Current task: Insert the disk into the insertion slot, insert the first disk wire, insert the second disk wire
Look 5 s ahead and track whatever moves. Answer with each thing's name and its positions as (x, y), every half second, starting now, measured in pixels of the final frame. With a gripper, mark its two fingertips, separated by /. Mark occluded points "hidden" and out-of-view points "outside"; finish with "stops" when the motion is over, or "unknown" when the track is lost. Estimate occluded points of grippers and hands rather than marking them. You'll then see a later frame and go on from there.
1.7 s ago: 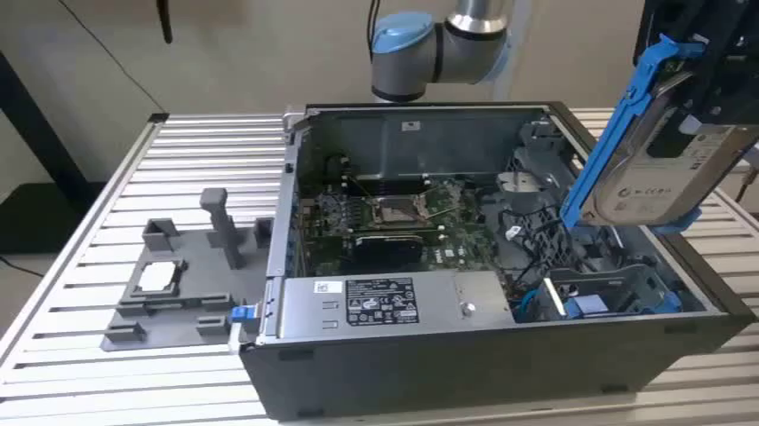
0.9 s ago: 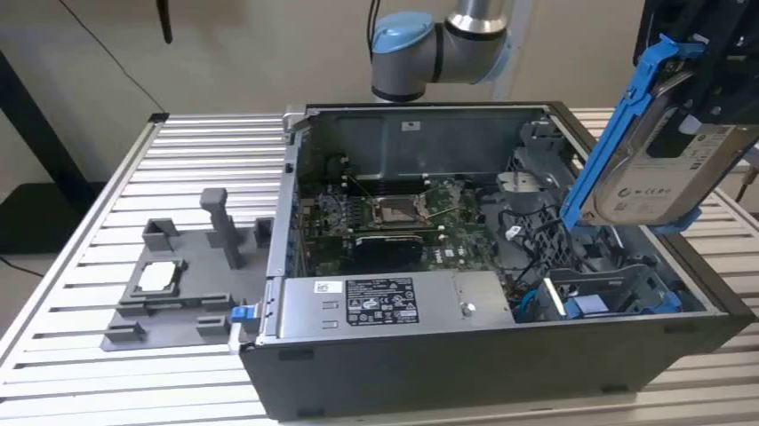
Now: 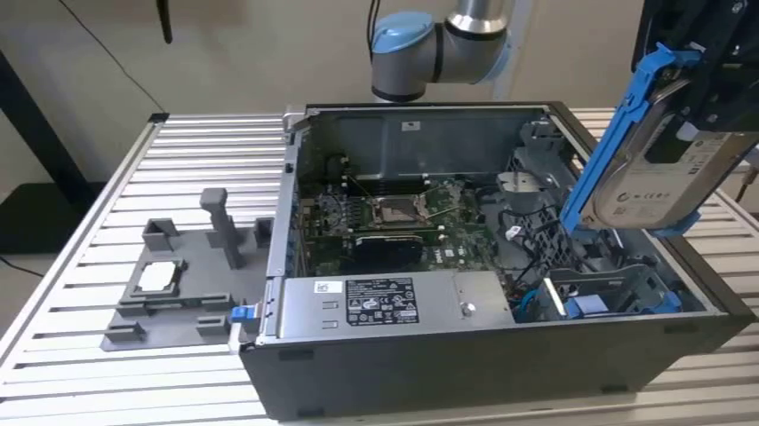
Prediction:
hard disk in blue caddy: (672, 149) (667, 157) (662, 165) (657, 172) (653, 179) (651, 183) (648, 189) (645, 195) (644, 199) (645, 203) (648, 207)
gripper: (639, 143)/(657, 161) (635, 153)/(652, 170) (630, 161)/(647, 179) (625, 169)/(641, 186) (623, 173)/(639, 190) (621, 176)/(637, 194) (619, 179)/(634, 197) (615, 185)/(629, 203) (613, 188)/(627, 206) (615, 194)/(629, 212) (620, 197)/(634, 215)

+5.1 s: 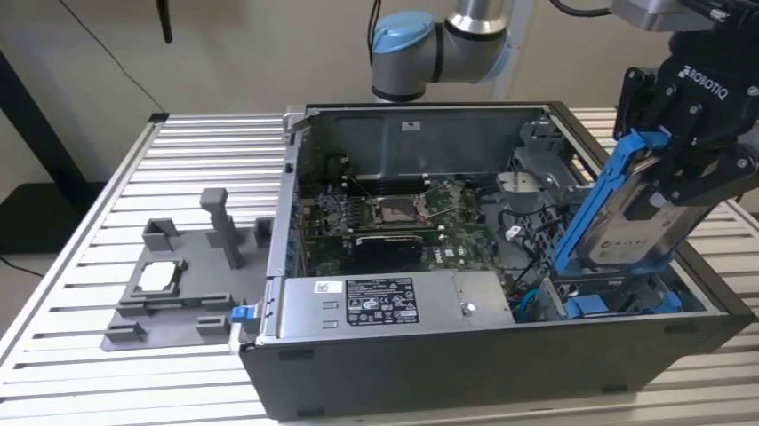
hard disk in blue caddy: (649, 208) (647, 214) (646, 219) (644, 224) (643, 228) (640, 235) (637, 242) (633, 250) (630, 256) (627, 263) (617, 278)
gripper: (620, 197)/(634, 215) (619, 202)/(633, 221) (619, 207)/(633, 225) (618, 211)/(632, 230) (617, 216)/(631, 234) (615, 221)/(629, 239) (612, 226)/(626, 244) (608, 233)/(621, 251) (604, 239)/(616, 258) (600, 245)/(612, 264) (596, 250)/(609, 269)

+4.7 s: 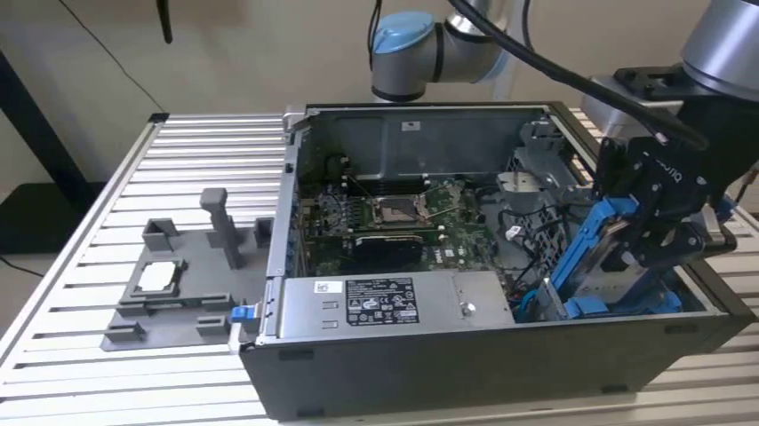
hard disk in blue caddy: (626, 266) (612, 286) (597, 306) (582, 325) stops
gripper: (598, 248)/(610, 266) (594, 247)/(611, 272) (599, 247)/(616, 272) (605, 239)/(623, 264) (604, 236)/(622, 261) (597, 225)/(613, 251) (592, 212)/(606, 238) (594, 205)/(607, 231) (597, 200)/(611, 226) (603, 196)/(618, 222) (611, 194)/(626, 220)

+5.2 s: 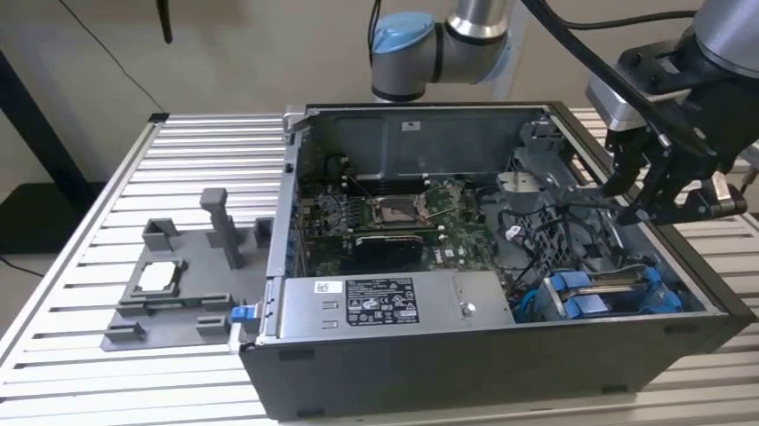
gripper: (611, 193)/(626, 219) (615, 191)/(631, 216) (619, 192)/(636, 218) (619, 193)/(636, 219) (620, 195)/(637, 221) (627, 207)/(633, 215) (630, 214)/(636, 222) (637, 226)/(643, 234) (639, 234)/(645, 242) stops

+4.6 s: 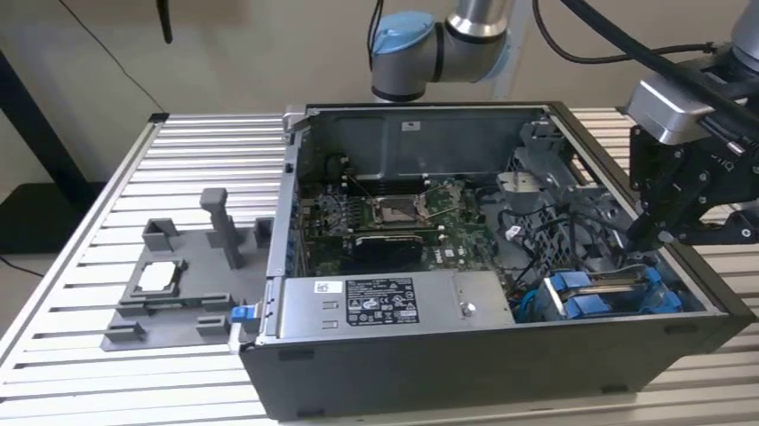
gripper: (638, 236)/(644, 244) (633, 238)/(640, 246) (631, 242)/(637, 250) (635, 244)/(640, 252) (632, 249)/(637, 256) (628, 253)/(633, 261) (625, 257)/(630, 264) stops

